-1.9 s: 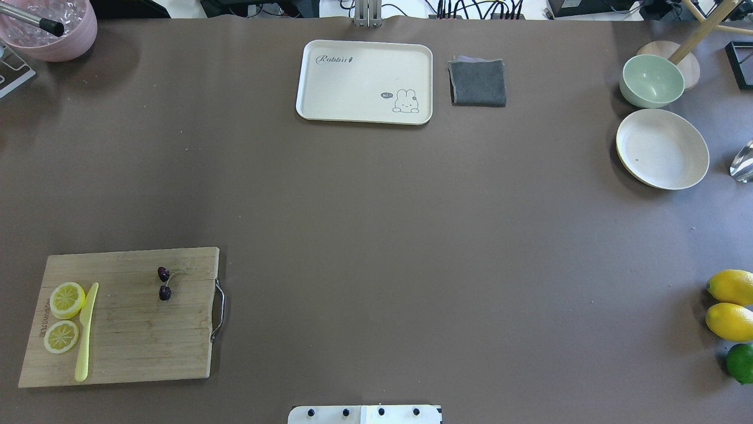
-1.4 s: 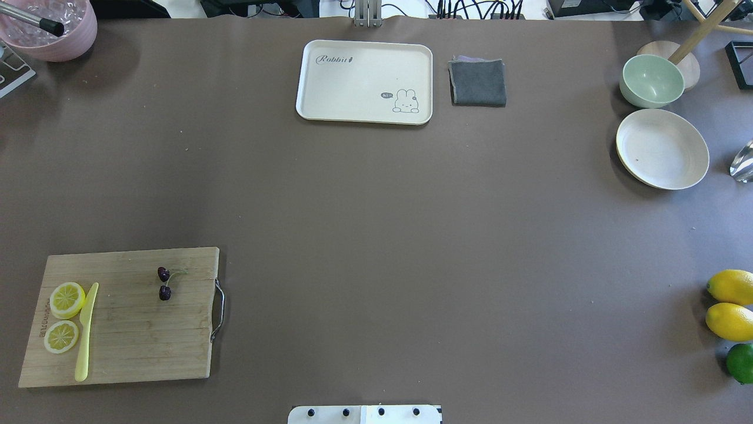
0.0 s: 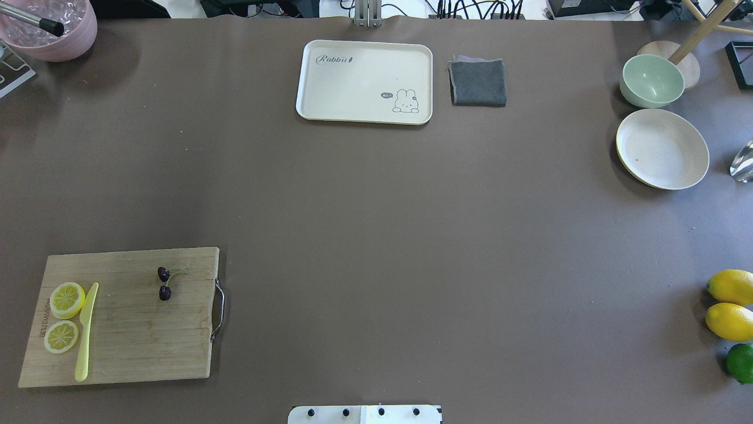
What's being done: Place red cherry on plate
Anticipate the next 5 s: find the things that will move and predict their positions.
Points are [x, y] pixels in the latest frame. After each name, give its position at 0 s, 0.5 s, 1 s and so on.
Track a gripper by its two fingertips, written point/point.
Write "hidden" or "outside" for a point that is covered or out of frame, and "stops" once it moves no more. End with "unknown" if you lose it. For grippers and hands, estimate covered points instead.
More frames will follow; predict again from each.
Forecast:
robot's right gripper: outside outside [746, 159]/outside [714, 159]/outside [694, 150]/[735, 148] [688, 154]/[728, 152] [695, 165]/[735, 165] [698, 164]/[717, 166] [703, 170]/[709, 170] stops

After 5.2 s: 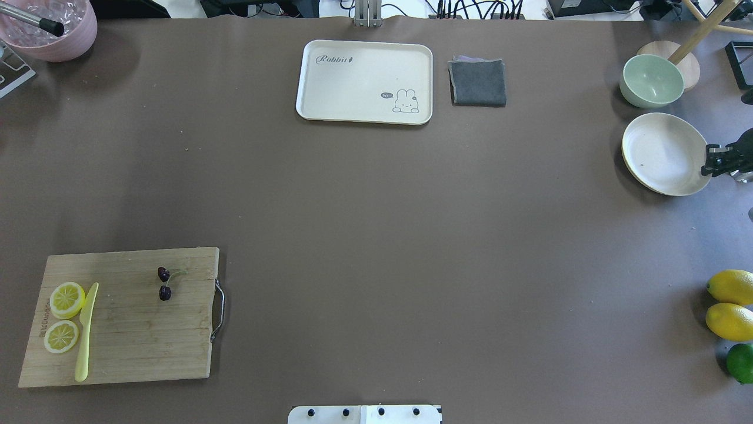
round white plate: [666, 154] [668, 161] [656, 167] [626, 158] [580, 141] [499, 147] [438, 161] [391, 183] [375, 203] [367, 209] [366, 210]
robot's left gripper: outside outside outside outside outside outside outside/[32, 109] [98, 147]/[134, 144] [156, 175]/[192, 170] [169, 182]/[205, 178] [184, 200]/[223, 198]
robot's right gripper: [703, 172]/[711, 173] [706, 174]/[709, 174] [698, 175]/[701, 175] [679, 163]/[680, 163] [628, 145]/[630, 145] [541, 152]/[543, 152] [466, 166]/[468, 167] [438, 191]/[440, 191] [418, 213]/[420, 214] [408, 210]/[419, 213] [401, 176]/[439, 190]

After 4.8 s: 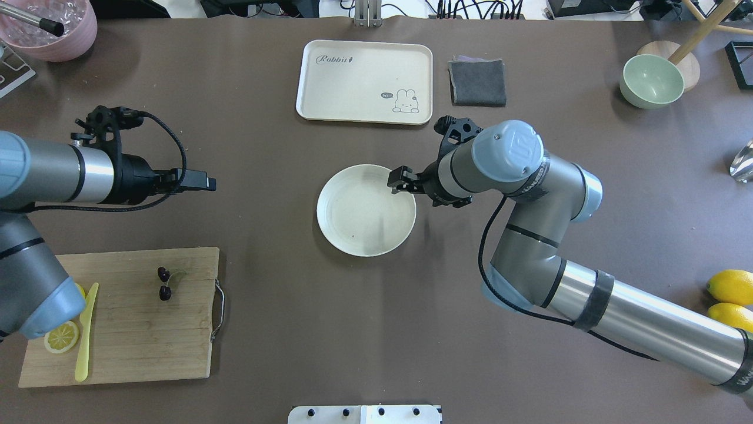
pair of dark red cherries: [166, 284] [166, 284] [166, 284] [166, 284] [166, 284] [168, 283] [168, 273] [206, 238] [260, 205] [309, 206] [357, 206]
robot's left gripper: [177, 189]/[214, 186] [180, 223]/[224, 223] [154, 252]/[202, 254] [147, 286]/[193, 289] [154, 294]/[186, 297] [155, 293]/[179, 296] [166, 290]/[171, 290] [182, 245]/[187, 245] [272, 215]/[277, 215] [344, 223]/[349, 223] [365, 221]/[370, 221]
robot's right gripper: [397, 191]/[431, 201] [420, 151]/[458, 168] [436, 133]/[474, 150] [440, 130]/[478, 147] [440, 131]/[478, 147] [440, 132]/[478, 148] [441, 130]/[480, 146] [465, 117]/[506, 133] [526, 120]/[572, 128] [573, 134]/[620, 141] [593, 139]/[640, 145]

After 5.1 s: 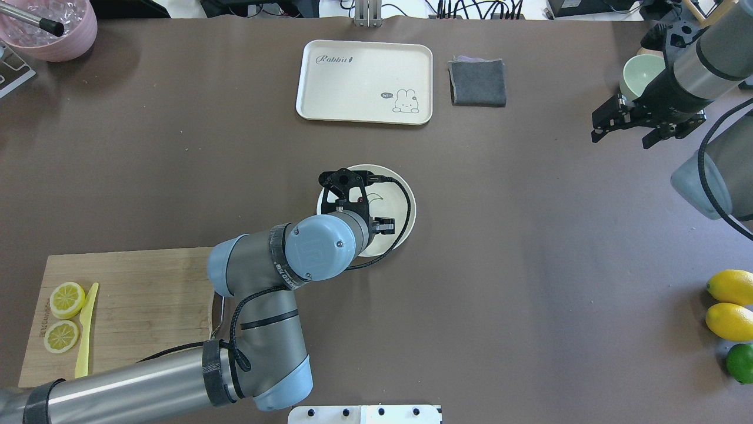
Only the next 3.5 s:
robot's left gripper: [365, 221]/[369, 221] [343, 200]/[371, 200] [249, 121]/[294, 130] [109, 66]/[159, 81] outside/[12, 70] outside outside outside
robot's right gripper: [594, 139]/[641, 144] [614, 144]/[661, 149] [694, 168]/[741, 168] outside outside outside stops

